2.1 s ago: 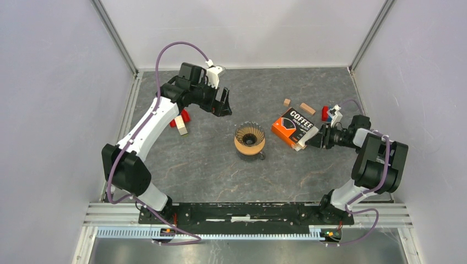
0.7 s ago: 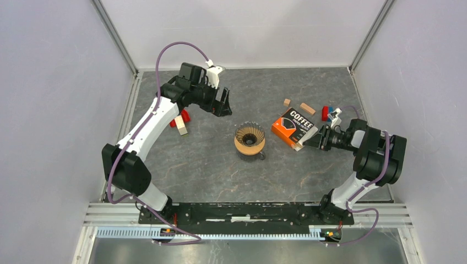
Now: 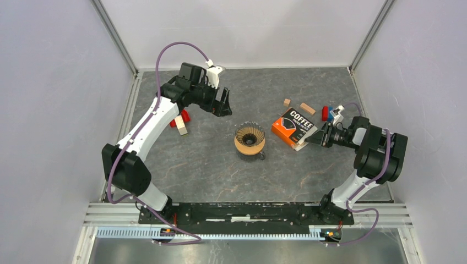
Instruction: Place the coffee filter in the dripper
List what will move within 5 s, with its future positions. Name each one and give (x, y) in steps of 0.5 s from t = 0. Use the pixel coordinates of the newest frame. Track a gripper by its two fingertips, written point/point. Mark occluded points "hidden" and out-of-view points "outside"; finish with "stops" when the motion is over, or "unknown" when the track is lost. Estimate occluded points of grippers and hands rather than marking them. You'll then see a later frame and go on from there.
robot's right gripper: (305, 139)/(307, 140) (305, 138)/(306, 139) (306, 136)/(306, 137) (315, 136)/(315, 136) (314, 136)/(316, 137) (315, 129)/(316, 130) (316, 127)/(316, 127) (316, 127)/(317, 128) (315, 125)/(317, 126) (315, 126)/(315, 126) (320, 127)/(320, 127)

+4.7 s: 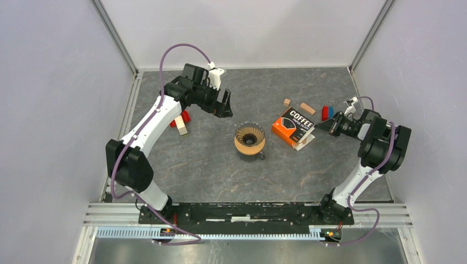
robot's right gripper: (316, 126)/(316, 126) (319, 127)/(319, 128) (315, 126)/(316, 126) (318, 126)/(318, 126) (319, 127)/(321, 128) (317, 125)/(317, 125) (324, 129)/(324, 129) (317, 135)/(319, 136) (309, 147)/(311, 147) stops

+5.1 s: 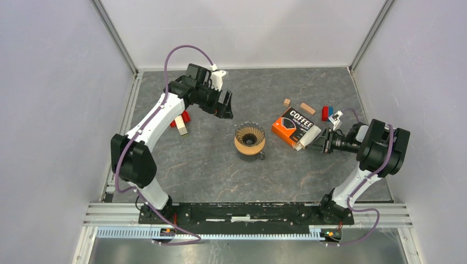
white paper coffee filter: (308, 136) (308, 136) (308, 136) (308, 135) (309, 134) (310, 134) (317, 137) (321, 135) (326, 131) (326, 125) (308, 110)
brown paper coffee filter: hidden hidden hidden (303, 139) (304, 139) (304, 139) (309, 139) (311, 139) (313, 138) stops
robot's left gripper: (218, 110)/(232, 117) (218, 110)/(232, 117) (218, 110)/(232, 117) (218, 110)/(232, 117) (218, 110)/(232, 117) (218, 110)/(232, 117) (218, 110)/(232, 116) (218, 102)/(233, 110) (219, 102)/(233, 110) (220, 98)/(235, 105) (233, 87)/(244, 98)
robot's right gripper: (306, 146)/(307, 147) (306, 146)/(308, 146) (307, 142)/(308, 143) (308, 139)/(309, 140) (309, 138)/(309, 138) (314, 137)/(314, 137) (324, 143)/(324, 143) (328, 142)/(328, 142) (335, 136)/(335, 136) (337, 135)/(337, 135) (322, 120)/(322, 120)

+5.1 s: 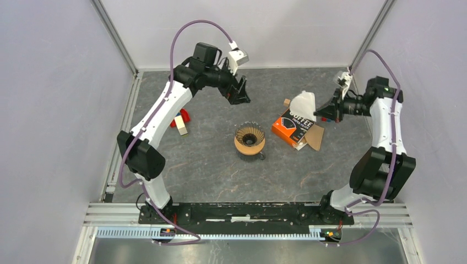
white paper coffee filter: (304, 106) (274, 103) (263, 102) (256, 105) (256, 111) (257, 115) (256, 122) (255, 129) stops
robot's left gripper: (241, 87)/(250, 101) (260, 91)/(265, 110) (263, 107)/(263, 107) (250, 109)/(250, 109) (250, 113)/(250, 113) (245, 113)/(249, 130) (254, 116)/(255, 125) (255, 119)/(256, 125) stops
robot's right gripper: (314, 112)/(314, 112) (285, 108)/(285, 108) (280, 107)/(280, 107) (266, 109)/(272, 90) (259, 114)/(259, 108) (260, 120)/(260, 120) (261, 129)/(261, 129) stops

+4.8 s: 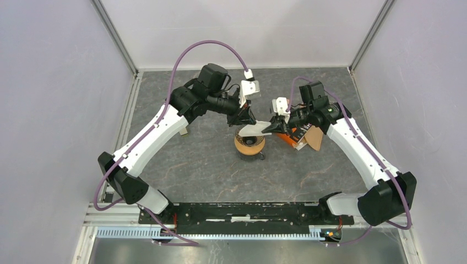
white paper coffee filter: (255, 128) (255, 130) (255, 131) (254, 129) (249, 110) (245, 91) (243, 83) (244, 86) (248, 87) (251, 88) (254, 89)
robot's left gripper: (256, 121)/(256, 123) (256, 121)/(256, 122) (256, 125)/(256, 126) (256, 131)/(256, 131) (254, 120)/(254, 120) (239, 76)/(239, 76) (242, 79)/(242, 79) (243, 79)/(243, 79) (246, 81)/(246, 81) (244, 84)/(244, 84) (244, 83)/(248, 84)
robot's right gripper: (262, 131)/(262, 131) (262, 132)/(262, 132) (261, 131)/(261, 131) (261, 131)/(261, 131) (261, 125)/(263, 111) (253, 88)/(265, 73) (242, 92)/(253, 79) (243, 88)/(253, 78) (249, 84)/(253, 80) (256, 80)/(256, 80) (256, 80)/(256, 80)

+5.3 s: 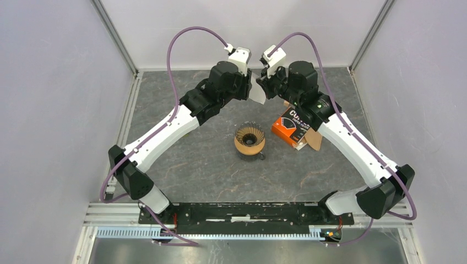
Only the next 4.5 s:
white paper coffee filter: (256, 90) (256, 90) (256, 90) (256, 90) (256, 90) (253, 99) (249, 110) (246, 120) (248, 125) (248, 129)
robot's left gripper: (244, 83)/(251, 85) (248, 85)/(248, 85) (247, 84)/(247, 84) (247, 85)/(247, 85) (247, 85)/(247, 85) (247, 87)/(247, 87) (247, 102)/(247, 102) (249, 118)/(249, 118) (250, 123)/(250, 123) (250, 126)/(250, 126)
robot's right gripper: (257, 79)/(257, 79) (261, 79)/(261, 79) (263, 81)/(263, 81) (264, 82)/(264, 82) (265, 82)/(265, 82) (264, 85)/(264, 85) (255, 104)/(265, 89) (271, 107)/(280, 89) (265, 119)/(271, 104) (254, 128)/(257, 114)

